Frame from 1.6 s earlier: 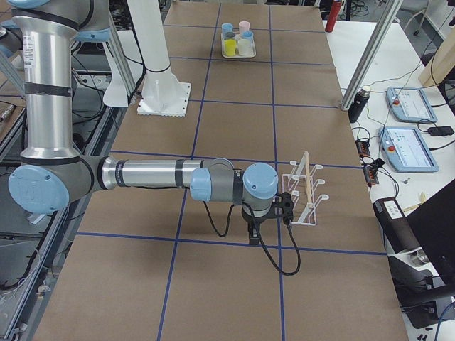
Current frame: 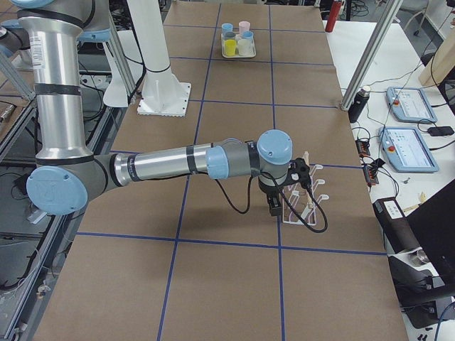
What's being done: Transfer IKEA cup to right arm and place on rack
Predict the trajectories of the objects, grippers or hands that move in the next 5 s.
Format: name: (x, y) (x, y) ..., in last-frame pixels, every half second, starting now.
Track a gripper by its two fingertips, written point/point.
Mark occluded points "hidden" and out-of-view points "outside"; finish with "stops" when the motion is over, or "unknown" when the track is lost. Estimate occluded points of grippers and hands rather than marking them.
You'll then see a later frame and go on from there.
pink cup: (245, 28) (245, 28) (245, 28) (245, 28) (245, 28) (247, 25) (249, 23) (254, 17) (275, 2) (287, 3) (288, 15)
robot's left gripper: outside (254, 1)/(251, 5) (247, 11)/(245, 15) (246, 16)/(244, 20) (247, 19)/(245, 22) (246, 22)/(244, 24) (244, 24)/(244, 24) (254, 11)/(253, 11) outside outside (287, 16)/(288, 16)
robot's right gripper: (267, 186)/(273, 210) (269, 172)/(275, 195) (269, 158)/(273, 181) (268, 157)/(272, 180) (268, 157)/(272, 180) (268, 157)/(272, 180) (269, 156)/(272, 179) (275, 148)/(279, 170) (286, 128)/(292, 149) (297, 100)/(301, 119) (292, 79)/(291, 98)

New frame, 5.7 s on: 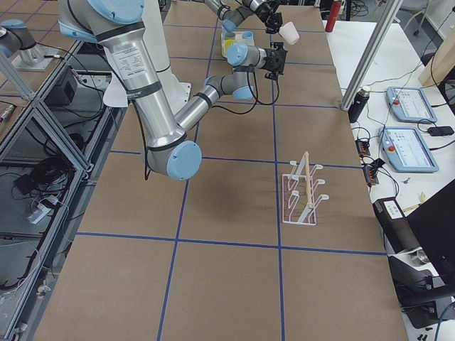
pink cup: (289, 33) (288, 33) (286, 34) (284, 36) (281, 39) (280, 40) (279, 41) (278, 43) (286, 46) (295, 49) (301, 67)
robot's left gripper: (284, 34)/(284, 34) (283, 36)/(284, 36) (275, 37)/(275, 37) (269, 38)/(269, 37) (271, 40)/(271, 40) (273, 44)/(273, 44) (272, 45)/(272, 45) (270, 47)/(270, 46) (269, 48)/(271, 45) (267, 52)/(275, 36) (272, 52)/(279, 33)
robot's right gripper: (286, 53)/(282, 73) (286, 41)/(281, 61) (285, 32)/(280, 53) (287, 30)/(280, 50) (285, 32)/(279, 51) (285, 32)/(278, 51) (285, 32)/(278, 51) (285, 33)/(278, 52) (286, 39)/(281, 53) (295, 39)/(290, 53) (315, 53)/(311, 69)

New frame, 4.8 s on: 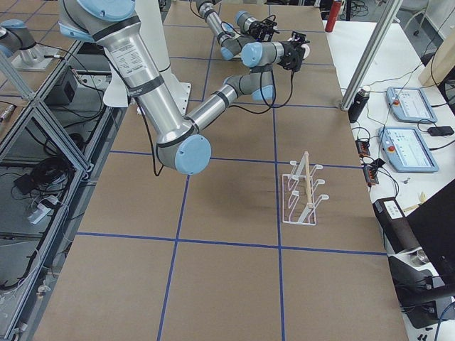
pink cup: (301, 51) (301, 95) (302, 138) (301, 176) (296, 183) (294, 187) (296, 186) (297, 188) (297, 189) (296, 192) (295, 194)
robot's left gripper: (270, 51)/(278, 32) (275, 53)/(281, 36) (277, 53)/(283, 37) (276, 54)/(282, 39) (275, 55)/(281, 40) (275, 55)/(281, 40) stops
robot's right gripper: (308, 43)/(303, 58) (320, 84)/(318, 101) (318, 140)/(319, 156) (309, 168)/(310, 183) (301, 175)/(303, 189) (301, 181)/(302, 195) (303, 180)/(305, 193) (306, 180)/(308, 194) (306, 182)/(307, 196) (303, 182)/(305, 201) (303, 176)/(305, 195)

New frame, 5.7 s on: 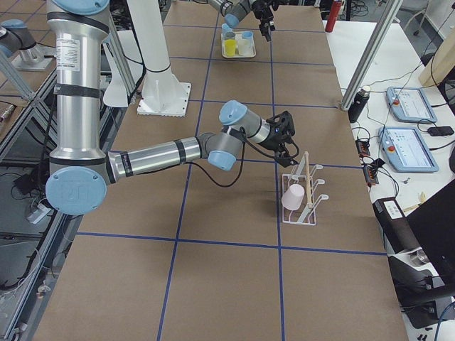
light blue cup: (247, 38) (247, 38) (247, 38) (247, 38) (247, 38) (247, 38) (246, 38) (245, 37) (245, 36) (258, 32) (273, 29)
robot's left gripper: (270, 38)/(273, 29) (265, 21)/(265, 20) (258, 16)/(256, 21) (253, 20)/(250, 26) (254, 25)/(250, 31) (254, 26)/(250, 32) (253, 28)/(248, 34) (250, 32)/(247, 36) (247, 30)/(247, 30) (261, 15)/(261, 15) (277, 12)/(277, 12)
robot's right gripper: (292, 142)/(295, 162) (290, 107)/(289, 129) (286, 84)/(283, 104) (283, 78)/(280, 98) (282, 77)/(278, 97) stops

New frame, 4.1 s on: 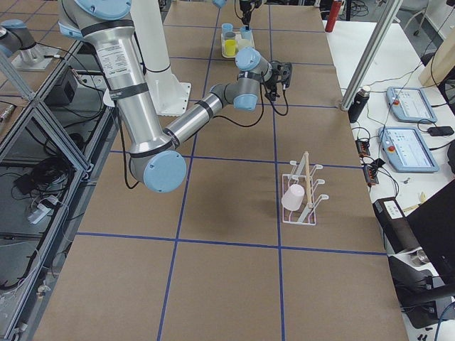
light blue cup: (245, 34) (261, 31) (277, 29) (285, 32) (285, 40) (284, 37) (283, 38) (283, 42) (282, 46) (281, 48) (279, 49)
robot's left gripper: (248, 28)/(248, 28) (265, 13)/(265, 13) (279, 14)/(279, 14) (283, 34)/(283, 34) (280, 43)/(280, 43) (279, 40)/(279, 40) (277, 44)/(277, 43) (277, 47)/(277, 46) (275, 51)/(276, 51) (272, 54)/(273, 53) (271, 54)/(271, 54)
robot's right gripper: (282, 76)/(278, 96) (282, 75)/(278, 95) (282, 74)/(279, 94) (287, 66)/(283, 86) (291, 51)/(285, 72) (292, 47)/(285, 67) (292, 43)/(285, 62) stops

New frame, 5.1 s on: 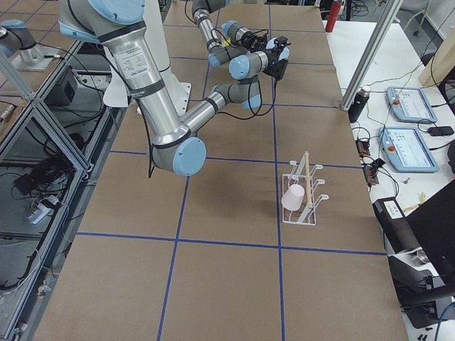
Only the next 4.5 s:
light blue cup: (279, 50) (279, 50) (279, 50) (279, 50) (290, 65) (302, 81) (305, 110) (303, 148) (301, 163) (297, 165)
robot's left gripper: (271, 54)/(271, 54) (271, 55)/(271, 54) (271, 56)/(271, 55) (270, 57)/(271, 54) (264, 61)/(273, 44) (266, 61)/(274, 43) (273, 57)/(280, 41) (267, 50)/(274, 37) stops
robot's right gripper: (289, 43)/(282, 62) (288, 43)/(281, 62) (288, 42)/(281, 61) (289, 46)/(284, 59) (295, 47)/(290, 61) (309, 64)/(306, 79) (318, 105)/(318, 120) (314, 146)/(317, 160) (309, 156)/(312, 170) (305, 157)/(308, 171)

